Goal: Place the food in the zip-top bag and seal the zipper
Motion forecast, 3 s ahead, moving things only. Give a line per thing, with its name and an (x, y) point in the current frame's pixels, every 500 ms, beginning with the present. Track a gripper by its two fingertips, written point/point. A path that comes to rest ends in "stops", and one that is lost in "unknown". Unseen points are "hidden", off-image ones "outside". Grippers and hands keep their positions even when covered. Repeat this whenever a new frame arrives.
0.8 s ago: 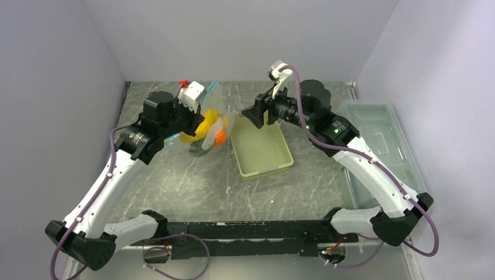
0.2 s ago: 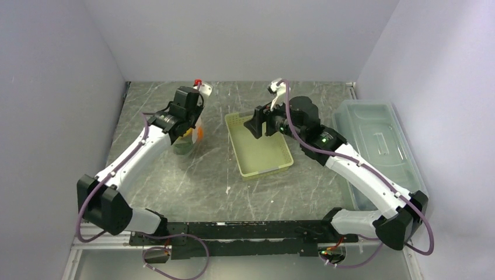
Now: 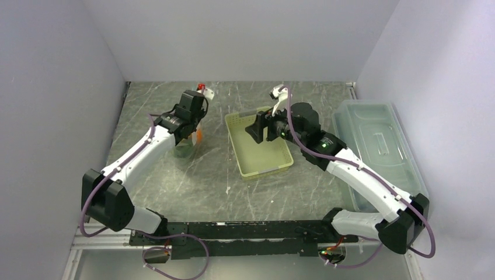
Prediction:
clear zip-top bag with toy food: (189, 141) (198, 148) (198, 151) (201, 157) (203, 161) stops
robot's left gripper: (188, 118)/(188, 118) (206, 136)/(206, 136) (204, 152)/(211, 157) (210, 153)/(222, 161) (216, 139)/(237, 152) (199, 122)/(222, 131) (173, 124)/(198, 128)
robot's right gripper: (246, 128)/(260, 120) (252, 130)/(267, 121) (255, 131)/(270, 123) (258, 132)/(274, 124) (267, 130)/(286, 123) (274, 125)/(298, 121) (285, 125)/(310, 124)

